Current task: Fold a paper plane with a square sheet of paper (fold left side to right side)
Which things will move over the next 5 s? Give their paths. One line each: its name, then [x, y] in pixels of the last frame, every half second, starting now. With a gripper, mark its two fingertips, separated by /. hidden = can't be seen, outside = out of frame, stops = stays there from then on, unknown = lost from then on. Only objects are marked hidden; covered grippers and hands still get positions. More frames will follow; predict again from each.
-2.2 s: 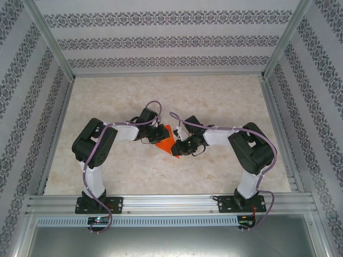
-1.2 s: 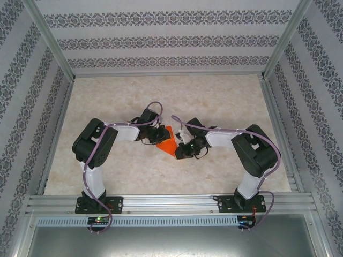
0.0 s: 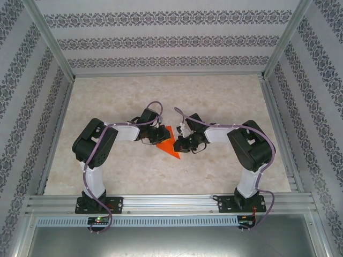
robot's left gripper: [168, 139]/[170, 138] [168, 131]/[169, 131] [173, 141]/[173, 141] [173, 145]/[173, 145] [172, 144]/[172, 144] [164, 136]/[164, 136] [160, 131]/[161, 131] [154, 124]/[154, 124] [141, 119]/[144, 117] [151, 137]/[156, 133] [157, 137]/[163, 133]
robot's right gripper: [174, 151]/[174, 151] [175, 151]/[175, 151] [175, 151]/[175, 151] [175, 151]/[175, 151] [175, 151]/[175, 151] [175, 151]/[175, 151] [175, 151]/[175, 151] [175, 151]/[175, 151] [177, 150]/[180, 151] [179, 137]/[185, 138] [172, 138]/[176, 139]

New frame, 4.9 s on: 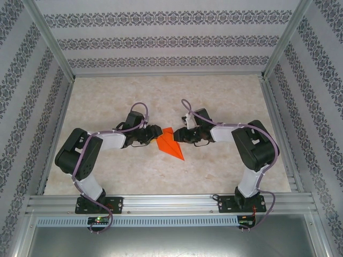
orange folded paper: [168, 142] [168, 142] [169, 141] [169, 141] [170, 136] [172, 117] [173, 106] [174, 106] [175, 109] [179, 113] [181, 123]
robot's left gripper: [157, 137]/[163, 134] [159, 137]/[164, 133] [160, 132]/[166, 128] [166, 134]/[171, 130] [170, 130]/[170, 130] [171, 108]/[171, 107] [171, 93]/[171, 93] [172, 95]/[173, 95] [172, 98]/[173, 98] [154, 104]/[164, 102] [117, 118]/[131, 115]
robot's right gripper: [173, 139]/[178, 139] [174, 137]/[174, 137] [175, 134]/[175, 134] [175, 134]/[175, 134] [179, 132]/[183, 133] [195, 123]/[203, 127] [186, 126]/[189, 127] [178, 118]/[180, 120] [179, 118]/[179, 119] [185, 123]/[185, 123] [192, 129]/[192, 129]

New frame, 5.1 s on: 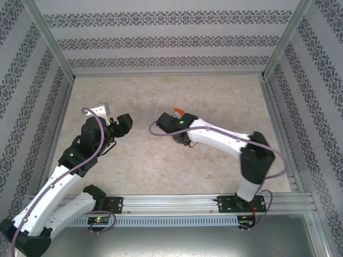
orange folded paper: [182, 125] [183, 135] [185, 141] [185, 142] [185, 142] [185, 143] [179, 142] [181, 142] [181, 143] [183, 148] [184, 148]
robot's left gripper: [114, 119]/[129, 116] [111, 120]/[127, 116] [122, 123]/[137, 119] [148, 130]/[160, 125] [171, 134]/[180, 130] [179, 132]/[179, 132] [174, 130]/[174, 130] [175, 129]/[176, 129] [175, 131]/[176, 131] [163, 128]/[172, 130] [179, 151]/[190, 161]
robot's right gripper: [192, 130]/[192, 130] [191, 139]/[191, 138] [181, 156]/[188, 143] [184, 143]/[201, 134] [193, 132]/[205, 135] [196, 130]/[206, 134] [190, 129]/[195, 130] [185, 130]/[187, 130] [186, 133]/[186, 133] [190, 140]/[190, 140] [191, 137]/[191, 137]

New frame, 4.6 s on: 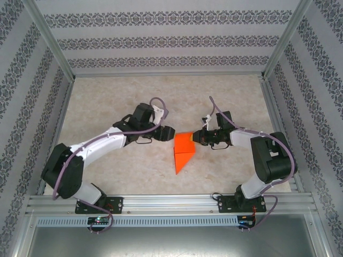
orange folded paper: [184, 149] [184, 147] [184, 146] [183, 147] [184, 147] [186, 148] [187, 147] [188, 144] [188, 142] [187, 140] [187, 139]
robot's left gripper: [165, 130]/[174, 134] [181, 152]/[192, 162] [179, 154]/[189, 162] [179, 153]/[188, 160] [182, 156]/[186, 159] [184, 157]/[185, 158] [184, 157]/[185, 158] [190, 154]/[190, 154] [191, 150]/[192, 150] [189, 148]/[189, 148] [189, 147]/[189, 147]
robot's right gripper: [190, 140]/[191, 140] [191, 137]/[191, 137] [191, 136]/[191, 137] [191, 137]/[191, 138] [191, 137]/[191, 137] [191, 135]/[194, 138] [211, 123]/[224, 130] [208, 142]/[219, 149] [198, 141]/[205, 147] [191, 138]/[196, 142] [188, 137]/[193, 141]

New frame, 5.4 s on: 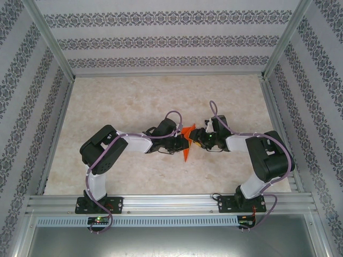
robot's left gripper: [189, 147]/[189, 147] [187, 146]/[190, 145] [179, 143]/[184, 141] [181, 138]/[185, 136] [186, 135]/[187, 135] [182, 136]/[182, 136] stops
robot's right gripper: [189, 138]/[193, 141] [189, 138]/[193, 141] [189, 138]/[193, 141] [189, 138]/[193, 141] [188, 138]/[193, 141] [190, 132]/[197, 138] [188, 129]/[195, 135] [185, 127]/[193, 133] stops

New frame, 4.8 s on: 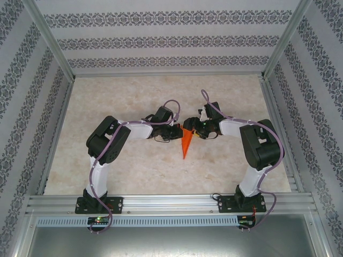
robot's left gripper: [182, 136]/[183, 136] [182, 136]/[183, 136] [182, 136]/[183, 136] [182, 136]/[183, 136] [183, 136]/[183, 136] [183, 136]/[183, 136] [179, 131]/[183, 130] [191, 143]/[193, 143] [191, 146]/[193, 145] [188, 149]/[190, 149] [187, 151]/[189, 150]
robot's right gripper: [183, 128]/[192, 133] [189, 121]/[195, 124] [187, 131]/[187, 131] [188, 132]/[188, 132] stops

